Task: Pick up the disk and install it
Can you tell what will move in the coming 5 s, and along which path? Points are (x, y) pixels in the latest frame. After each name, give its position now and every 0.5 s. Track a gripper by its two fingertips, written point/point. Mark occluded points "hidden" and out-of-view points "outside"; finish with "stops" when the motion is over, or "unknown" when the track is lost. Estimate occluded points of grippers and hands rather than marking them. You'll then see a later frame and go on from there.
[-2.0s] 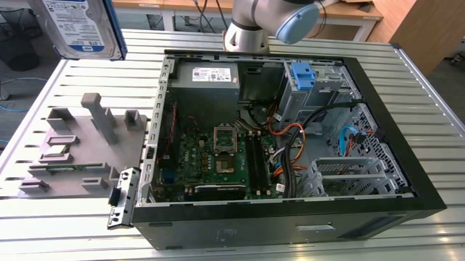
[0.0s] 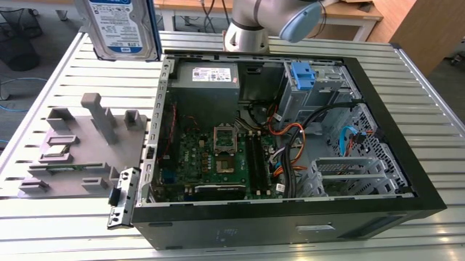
hard disk in blue caddy: (117, 22) (126, 22) (134, 22) (143, 22) (152, 22) (159, 22) (167, 22) (174, 22) (184, 22) (194, 22) (203, 22)

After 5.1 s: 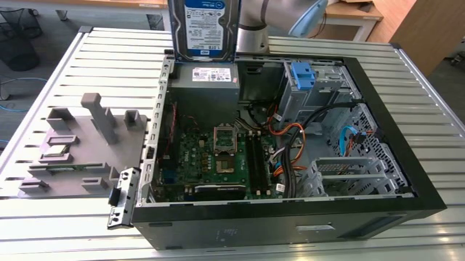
hard disk in blue caddy: (205, 22) (212, 23) (219, 23) (227, 24) (234, 24) (236, 24) (237, 25) (237, 27) (238, 30) (239, 32) (239, 35)
gripper: outside outside outside outside outside outside outside/(239, 1) outside/(240, 3) outside/(240, 5) outside/(241, 8) (240, 2)/(241, 12)

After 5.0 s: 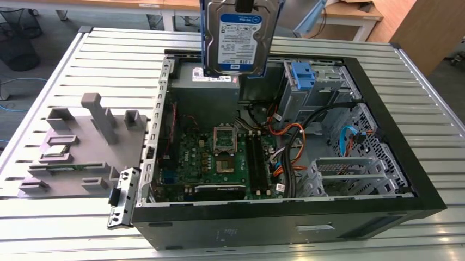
hard disk in blue caddy: (239, 35) (240, 38) (241, 40) (244, 42) (246, 45) (250, 47) (256, 50) (262, 51) (265, 53) (269, 56) (272, 59)
gripper: (240, 2)/(241, 12) (241, 5)/(242, 15) (242, 8)/(243, 19) (243, 12)/(244, 23) (245, 14)/(247, 25) (251, 16)/(253, 27) (258, 17)/(260, 29) (263, 19)/(266, 31) (267, 22)/(270, 33) (271, 25)/(273, 36) (274, 28)/(277, 40)

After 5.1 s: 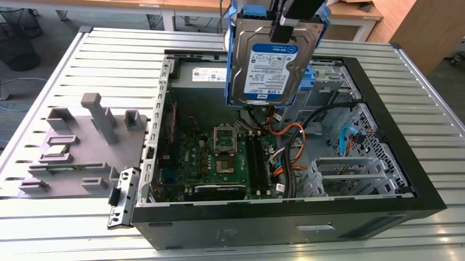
hard disk in blue caddy: (273, 59) (274, 61) (276, 62) (277, 65) (279, 69) (281, 74) (288, 77) (298, 80) (305, 83) (309, 88) (314, 93)
gripper: (274, 28)/(277, 41) (276, 32)/(279, 44) (277, 32)/(280, 44) (277, 33)/(280, 46) (279, 38)/(282, 51) (281, 43)/(284, 57) (288, 45)/(292, 59) (300, 47)/(305, 61) (307, 50)/(312, 65) (312, 55)/(317, 70) (317, 60)/(322, 76)

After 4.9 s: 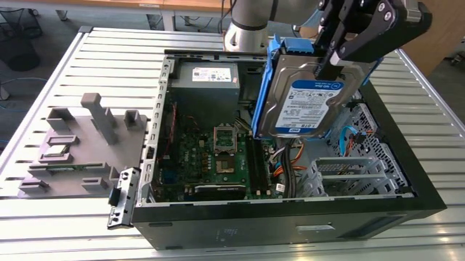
hard disk in blue caddy: (313, 92) (317, 96) (323, 100) (333, 103) (342, 105) (347, 106) (355, 107) (363, 108) (371, 109) (379, 110) (387, 110)
gripper: (316, 59)/(321, 75) (321, 64)/(327, 80) (327, 67)/(334, 83) (338, 69)/(345, 86) (347, 72)/(355, 89) (352, 74)/(359, 91) (363, 75)/(372, 92) (377, 76)/(386, 93) (385, 76)/(395, 94) (387, 77)/(397, 94) (399, 77)/(410, 94)

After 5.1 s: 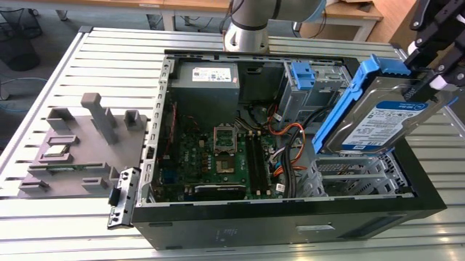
hard disk in blue caddy: (389, 110) (392, 114) (396, 118) (400, 122) (404, 126) (403, 130) (401, 133) (400, 134) (400, 135) (398, 135) (396, 135)
gripper: (402, 77)/(412, 94) (412, 81)/(423, 98) (416, 86)/(427, 103) (417, 90)/(429, 108) (422, 94)/(434, 111) (418, 99)/(429, 117) (416, 102)/(426, 120) (416, 103)/(427, 120) (415, 103)/(426, 121) (414, 104)/(426, 122) (411, 103)/(422, 121)

